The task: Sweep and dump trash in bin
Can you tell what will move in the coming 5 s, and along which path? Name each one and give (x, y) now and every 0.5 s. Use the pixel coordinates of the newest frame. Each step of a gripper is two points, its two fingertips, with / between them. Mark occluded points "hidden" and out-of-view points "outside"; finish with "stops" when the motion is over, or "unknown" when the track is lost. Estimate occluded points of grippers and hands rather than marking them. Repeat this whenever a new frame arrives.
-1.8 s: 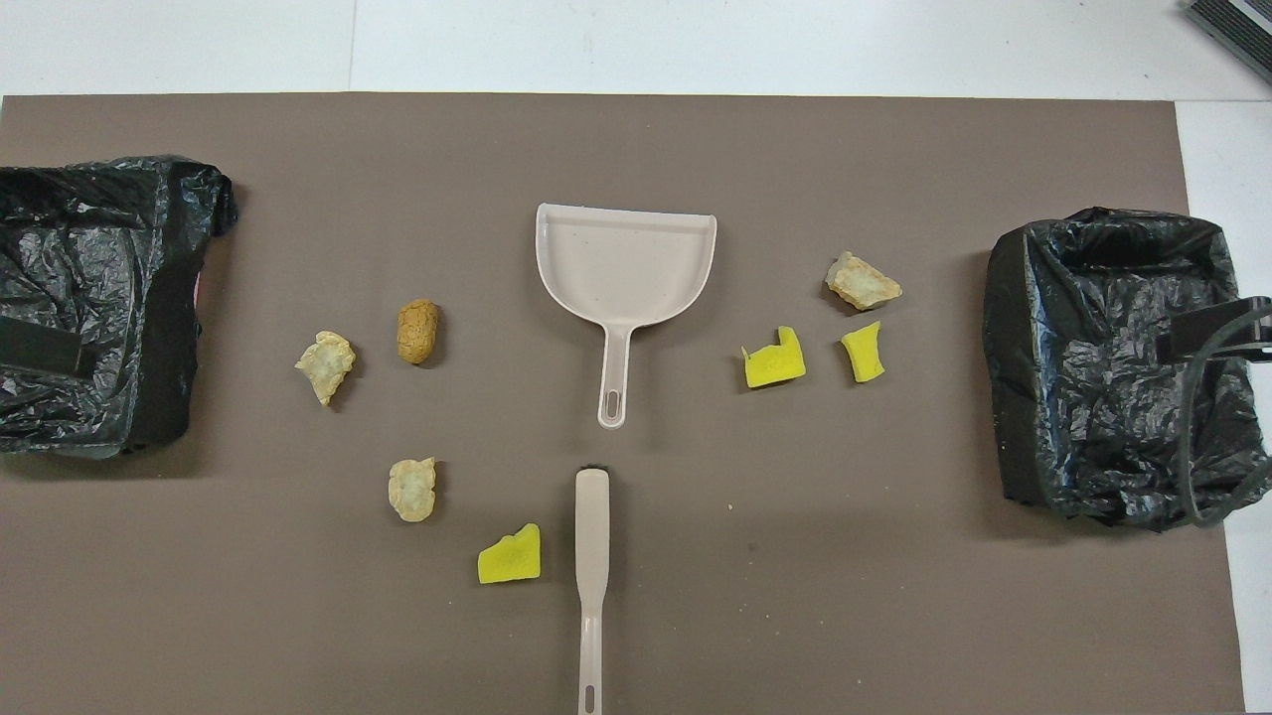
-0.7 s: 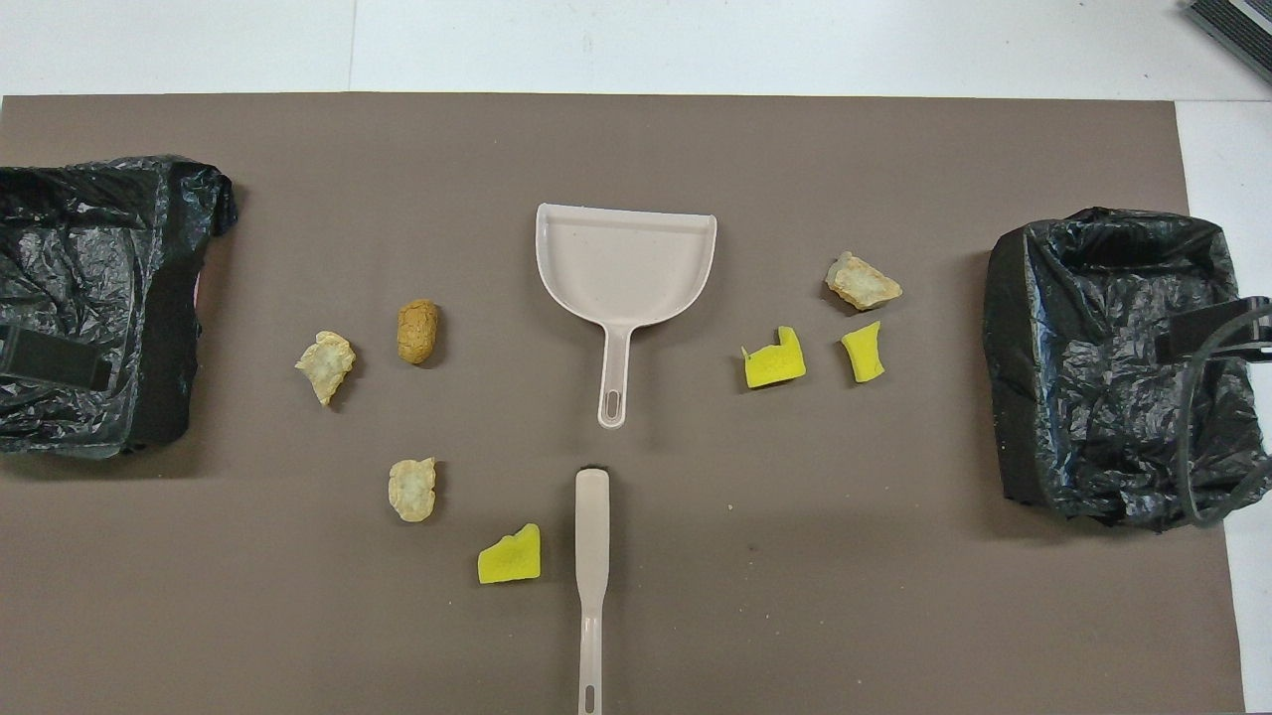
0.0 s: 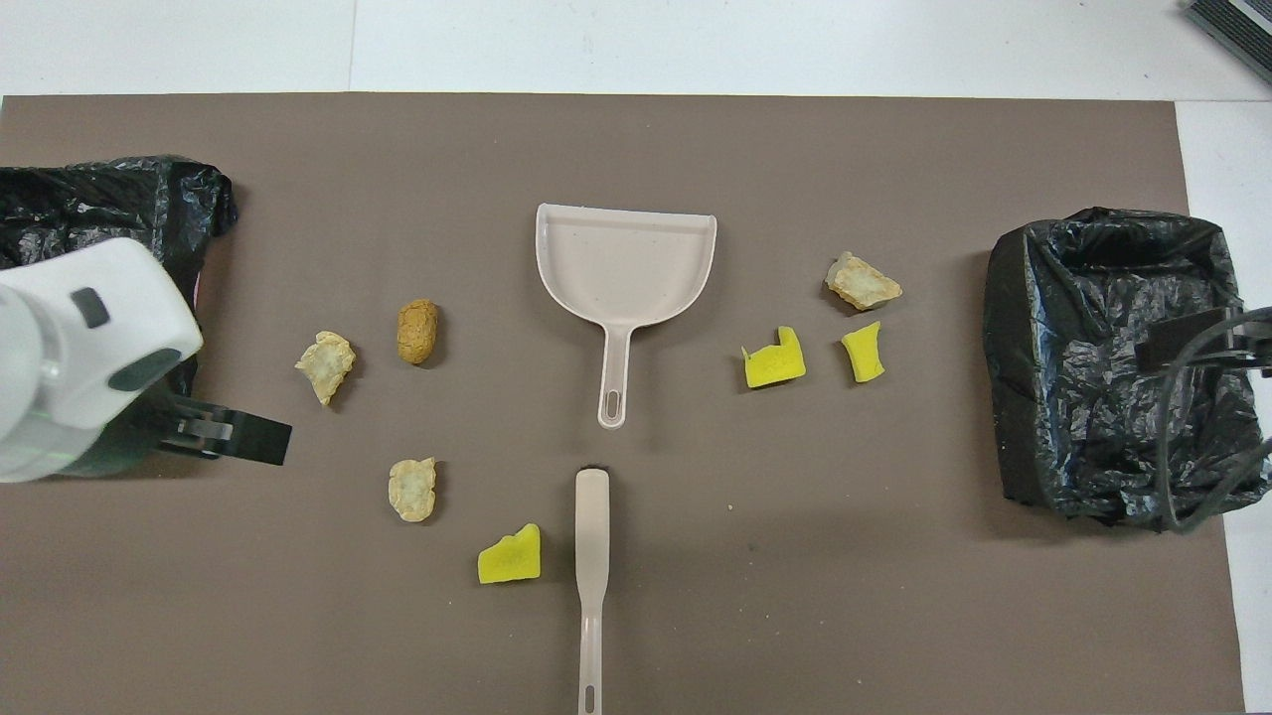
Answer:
beige dustpan: (624, 290) (624, 290) (624, 290) (624, 290) (624, 290) (624, 290) (625, 291) (633, 293) (650, 291) (657, 298) (639, 343)
beige hand brush: (590, 592) (590, 592) (590, 592) (590, 592) (590, 592) (585, 591) (554, 579) (483, 548) (412, 512) (332, 472) (243, 427)
yellow sponge piece: (511, 556) (511, 556) (511, 556) (511, 556) (511, 556) (511, 556) (511, 556) hidden hidden (437, 528) (437, 528)
robot's left gripper: (276, 445)/(161, 427) (445, 509)/(341, 496) (545, 579)/(455, 568) (601, 632)/(522, 623) (621, 639)/(546, 630) (600, 633)/(566, 629) (563, 617)/(543, 616) (491, 561)/(470, 564) (406, 520)/(383, 524) (320, 500)/(297, 507) (250, 459)/(228, 461)
robot's right gripper: (1262, 362)/(1145, 358) (1133, 350)/(1030, 358) (995, 331)/(904, 326) (810, 329)/(727, 317) (660, 362)/(581, 348) (642, 369)/(567, 358) (642, 381)/(582, 374) (634, 391)/(609, 388) (677, 388)/(650, 387) (720, 389)/(693, 398) (759, 402)/(743, 425)

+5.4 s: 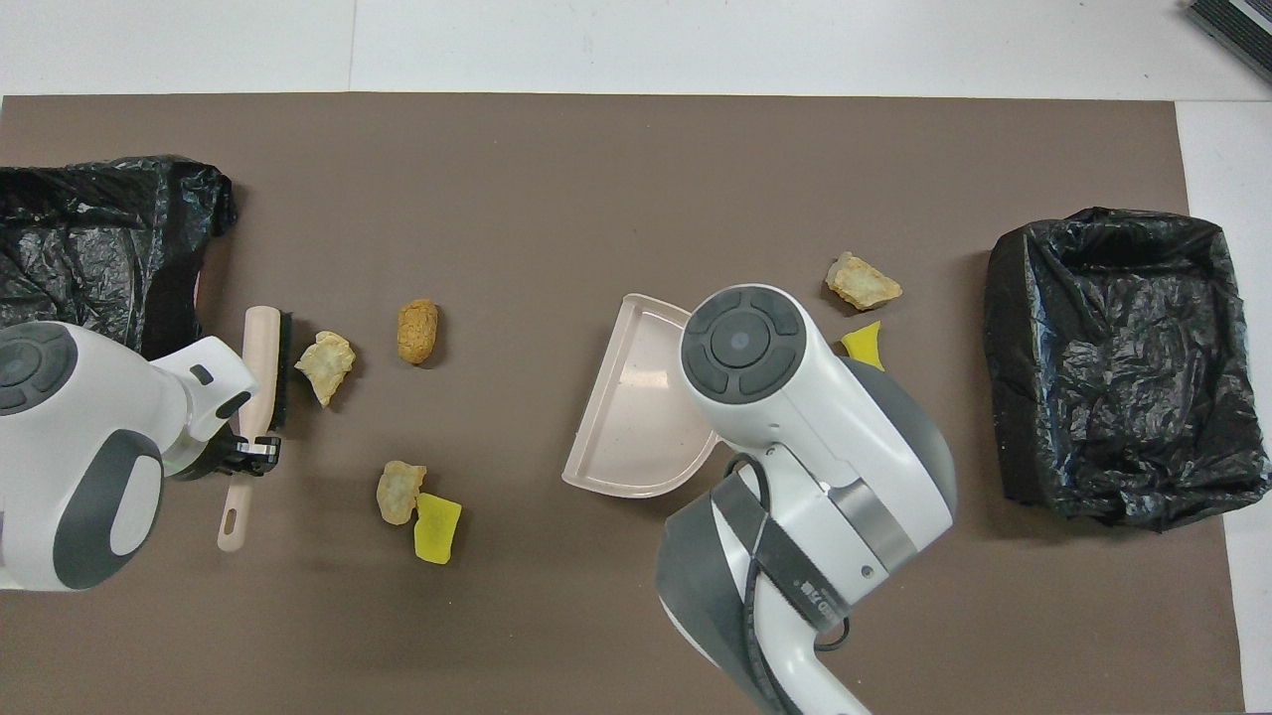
beige dustpan: (666, 403) (661, 437) (671, 453) (678, 463) (675, 463) (669, 463) (664, 467) (660, 467) (647, 467) stops
beige hand brush: (252, 425) (298, 439) (377, 467) (457, 511) (413, 550) (351, 598) (401, 591) (486, 554) (555, 551) (590, 564) (556, 573)
pale and orange pastry piece: (326, 365) (361, 371) (441, 397) (535, 430) (545, 434) (561, 440) (556, 443) (563, 439) (623, 415) (644, 427) (648, 427)
pale striped pastry piece: (400, 491) (400, 491) (400, 491) hidden hidden (407, 491) (420, 484) (501, 445) (573, 416) (610, 427) (616, 427)
yellow sponge piece: (437, 528) (437, 528) (438, 534) (439, 542) hidden (439, 542) (450, 537) (519, 502) (597, 486) (634, 503) (634, 503)
robot's left gripper: (256, 460)/(234, 460) (329, 480)/(308, 477) (433, 515)/(413, 509) (444, 563)/(422, 558) (405, 607)/(381, 612) (364, 616)/(342, 625) (423, 618)/(403, 628) (511, 575)/(492, 583) (579, 589)/(559, 590) (592, 609)/(571, 608) (509, 553)/(487, 554)
robot's right gripper: (795, 430)/(786, 457) (785, 448)/(783, 474) (800, 459)/(799, 485) (798, 458)/(797, 484) (790, 455)/(789, 481) (789, 456)/(788, 482) (781, 460)/(781, 486) (781, 460)/(780, 486) (756, 466)/(755, 491) stops

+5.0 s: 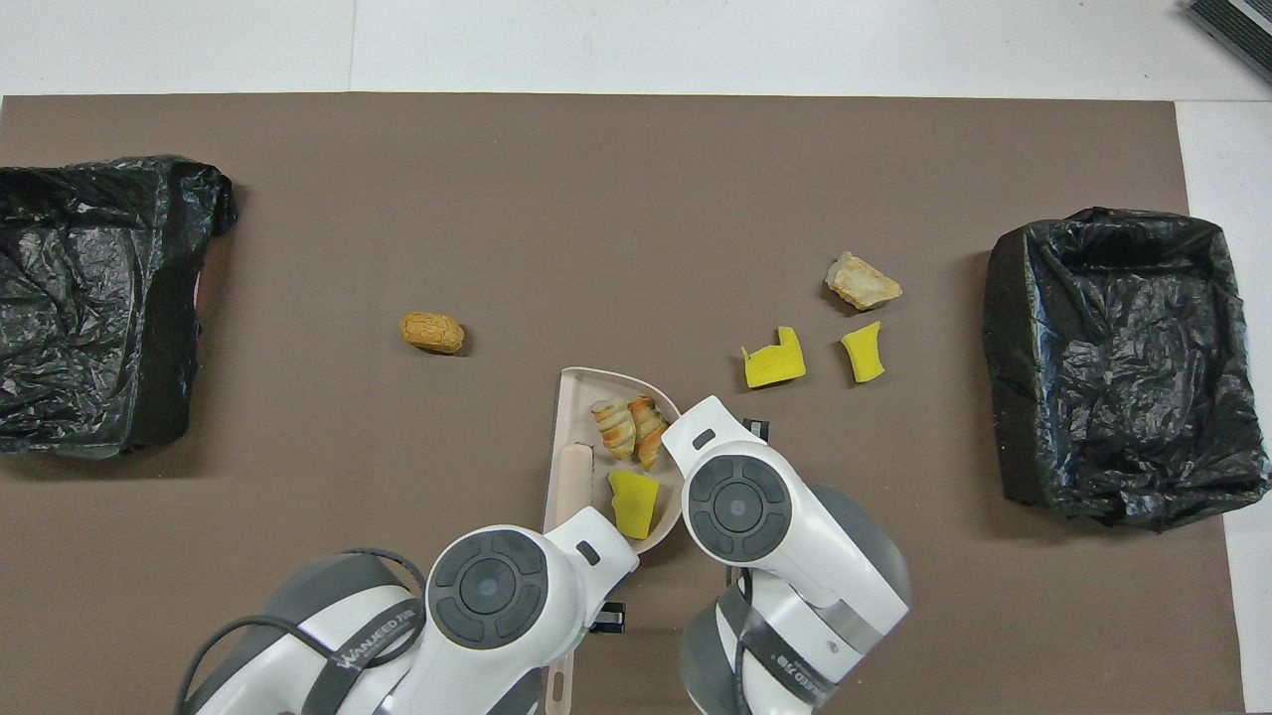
beige dustpan: (636, 465) (673, 471) (680, 471) (679, 471) (678, 470) (676, 465) (668, 452) (675, 437) (708, 419) (825, 414) (1013, 411)
beige hand brush: (566, 582) (391, 428) (333, 373) (350, 381) (432, 433) (505, 493) (537, 535) (528, 550) (528, 556) (572, 592) (605, 635)
pale and orange pastry piece: (646, 427) (679, 427) (686, 427) (685, 427) (684, 427) (683, 423) (679, 414) (686, 400) (718, 382) (831, 372) (1014, 368)
brown nugget: (431, 332) (431, 332) (431, 332) (447, 339) (518, 377) (583, 424) (616, 451) (620, 438) (652, 424) (769, 422) (952, 421)
pale striped pastry piece: (614, 427) (649, 431) (656, 433) (655, 433) (654, 431) (652, 426) (645, 414) (651, 400) (682, 382) (792, 371) (973, 364)
yellow sponge piece: (632, 503) (667, 504) (674, 505) (675, 505) (673, 504) (671, 499) (667, 486) (674, 472) (708, 457) (832, 449) (1020, 446)
robot's left gripper: (518, 560)/(495, 561) (379, 444)/(357, 443) (315, 402)/(295, 397) (333, 410)/(315, 405) (426, 464)/(408, 456) (506, 540)/(488, 531) (540, 570)/(521, 563) (532, 578)/(510, 577) (542, 589)/(519, 592) (600, 628)/(578, 632) (626, 683)/(605, 684)
robot's right gripper: (760, 466)/(758, 492) (795, 468)/(794, 494) (800, 467)/(799, 494) (798, 465)/(797, 491) (797, 465)/(796, 491) (796, 459)/(795, 485) (787, 445)/(786, 469) (784, 427)/(782, 452) (845, 410)/(845, 437) (978, 374)/(983, 402) (1169, 368)/(1178, 397)

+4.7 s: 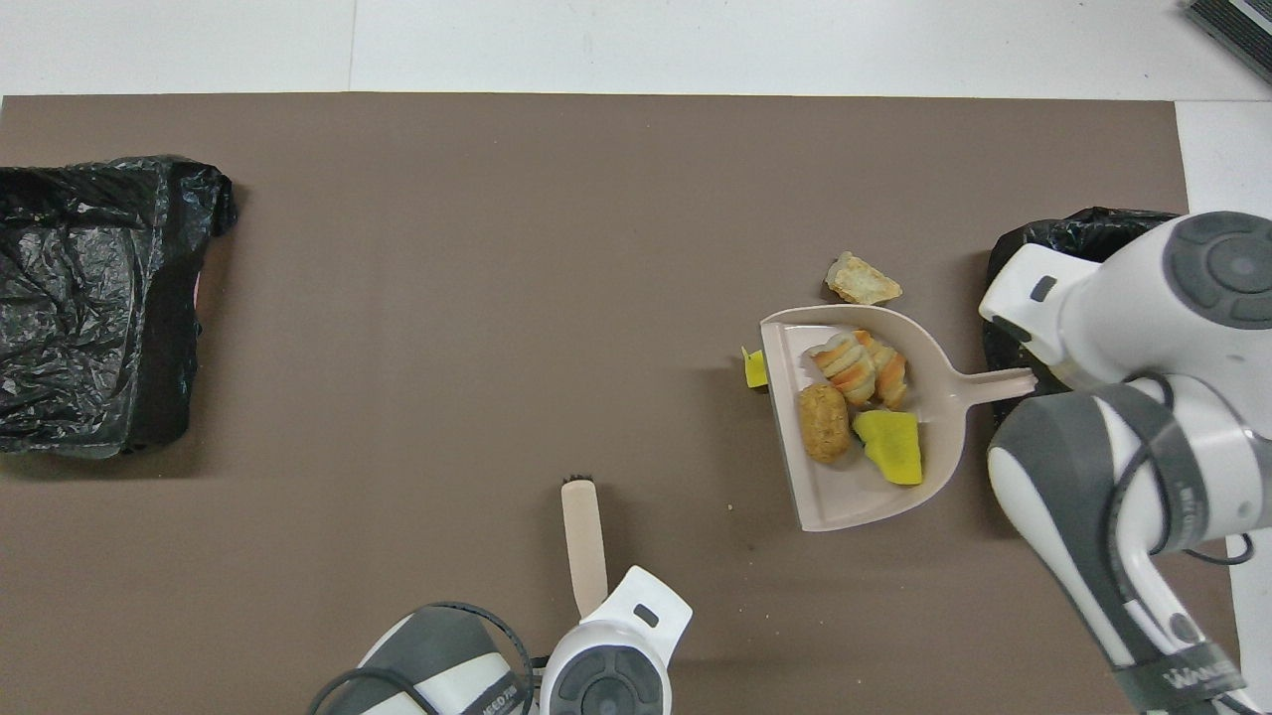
beige dustpan: (878, 411) (1087, 411) (1233, 403) (1270, 390) (1270, 380) (1270, 373) (1270, 355) stops
beige hand brush: (594, 610) (611, 649) (621, 661) (620, 652) stops
pale and orange pastry piece: (882, 367) (1086, 369) (1232, 361) hidden hidden (1264, 318) (1222, 311) (1189, 304) stops
brown nugget: (823, 421) (1024, 421) (1166, 412) (1213, 390) (1212, 371) (1128, 357) (1076, 353) stops
pale striped pastry piece: (843, 365) (1045, 362) (1193, 356) (1255, 350) (1264, 339) (1204, 306) (1153, 296) (1125, 305) (1109, 308) stops
yellow sponge piece: (888, 445) (1092, 446) (1234, 439) (1270, 427) (1270, 417) (1270, 402) (1270, 377) (1270, 366) hidden hidden hidden
robot's left gripper: (612, 652)/(591, 655) (630, 696)/(609, 698) (635, 704)/(615, 707) (634, 694)/(611, 695) (634, 646)/(570, 647) (577, 517)/(498, 517) (448, 407)/(356, 399) (289, 329)/(178, 322) (160, 300)/(36, 298) (161, 319)/(38, 311) (146, 322)/(22, 314)
robot's right gripper: (1035, 365)/(1043, 393) (1249, 379)/(1258, 408) outside outside outside outside outside outside outside outside outside

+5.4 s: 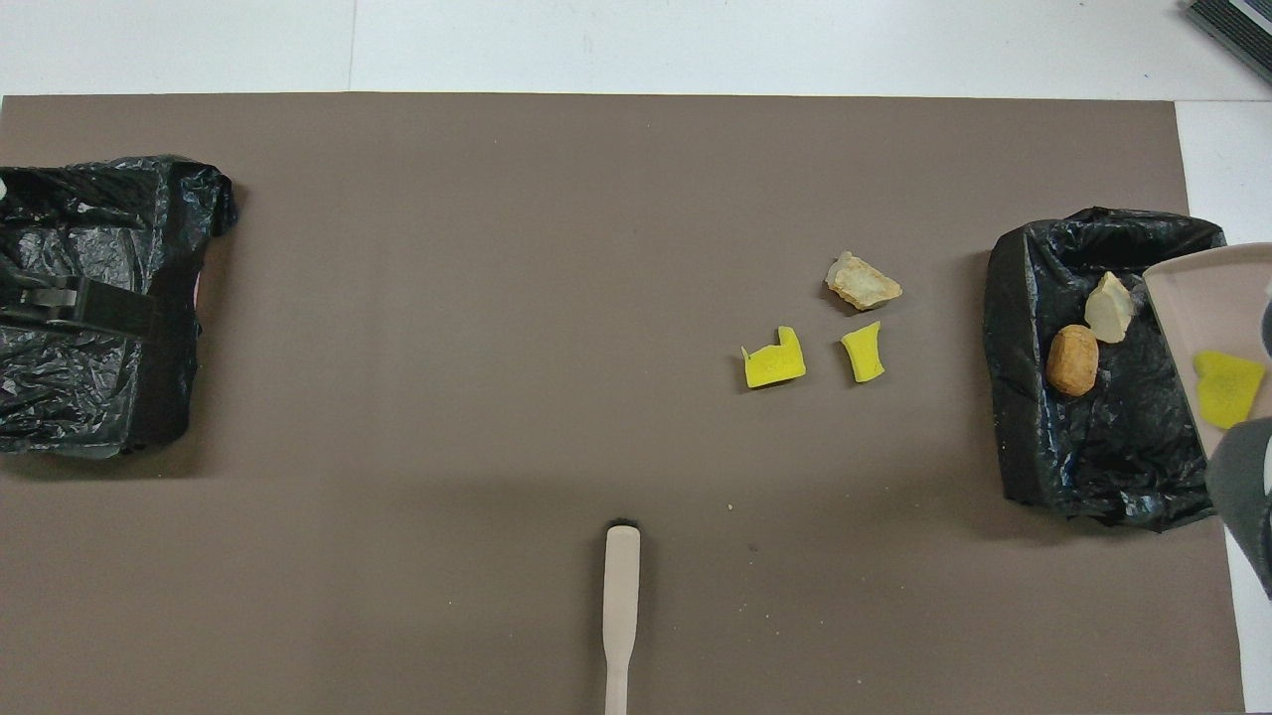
beige dustpan: (1270, 342) (1270, 328) (1270, 314) (1228, 312) (1018, 283) (850, 264) (720, 262) (661, 256) (629, 247) stops
yellow sponge piece: (1228, 387) (1182, 364) (1144, 363) hidden hidden hidden (1149, 353) stops
robot's left gripper: (138, 328)/(15, 319) (129, 329)/(5, 322) (122, 329)/outside (111, 328)/outside (110, 328)/outside (114, 329)/outside (114, 330)/outside (122, 356)/outside (120, 362)/outside (154, 330)/(36, 321) (362, 316)/(268, 289)
robot's right gripper: outside outside outside outside (1171, 349)/(1153, 375) (934, 376)/(910, 390) (759, 383)/(733, 388) (652, 362)/(628, 362) (663, 349)/(599, 350) (681, 369)/(605, 373) (671, 480)/(591, 489)

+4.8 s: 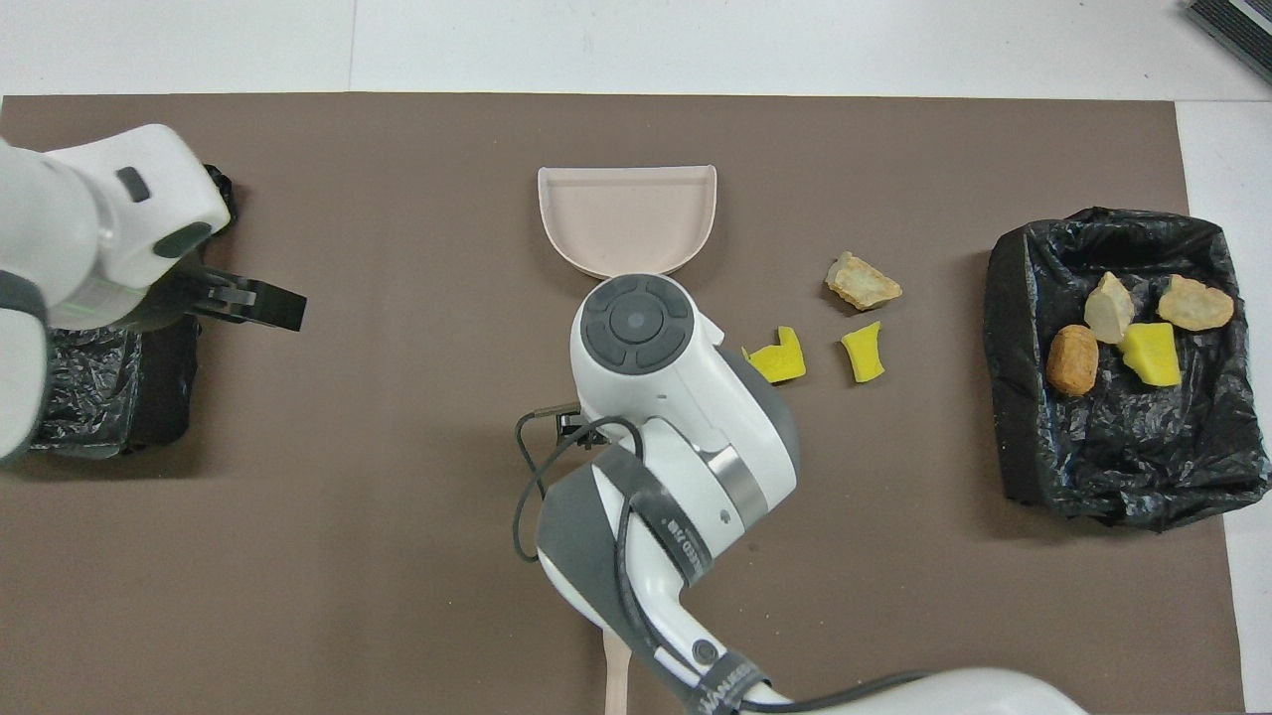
beige dustpan: (628, 246) (628, 246) (628, 246) (628, 246) (628, 246) (628, 249) (612, 264) (591, 292) (582, 321) (579, 345) (588, 357)
beige hand brush: (620, 646) (620, 646) (620, 646) (620, 646) (620, 646) (620, 646) (648, 637) (725, 586) (824, 490) (911, 386) (966, 326)
robot's left gripper: (294, 311)/(192, 289) (473, 318)/(386, 296) (606, 333)/(528, 323) (663, 320)/(590, 317) (643, 311)/(613, 310) (636, 314)/(612, 312) (572, 331)/(549, 318) (521, 352)/(504, 332) (502, 375)/(488, 353) (501, 396)/(488, 374) (501, 400)/(492, 376)
robot's right gripper: (671, 431)/(592, 440) (669, 586)/(588, 595) outside outside (659, 713)/(609, 712) (649, 712)/(604, 710) (656, 713)/(634, 711) (722, 671)/(700, 667) (837, 571)/(814, 570) (931, 442)/(908, 445) (992, 374)/(971, 379)

